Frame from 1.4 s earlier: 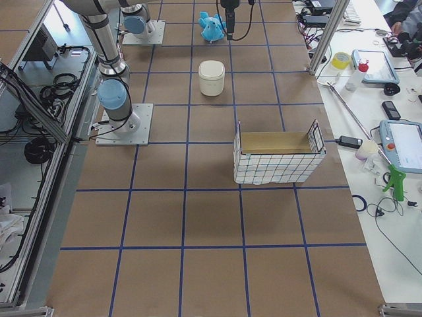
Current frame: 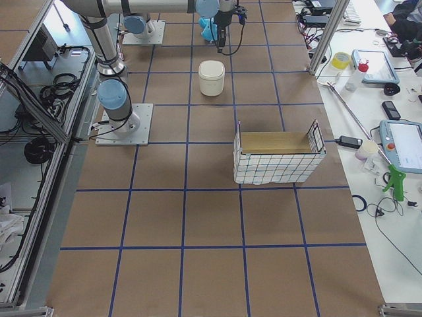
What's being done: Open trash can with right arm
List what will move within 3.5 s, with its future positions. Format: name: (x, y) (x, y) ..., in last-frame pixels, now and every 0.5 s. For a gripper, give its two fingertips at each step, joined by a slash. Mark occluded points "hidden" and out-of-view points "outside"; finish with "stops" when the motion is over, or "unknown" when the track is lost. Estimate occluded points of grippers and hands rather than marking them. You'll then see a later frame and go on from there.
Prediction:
black robot gripper: (220, 53)/(220, 52) (215, 62)/(215, 60) (213, 66)/(213, 65) (212, 69)/(212, 68) (212, 70)/(212, 69) (211, 71)/(211, 69) (220, 63)/(220, 61) (231, 53)/(231, 52)

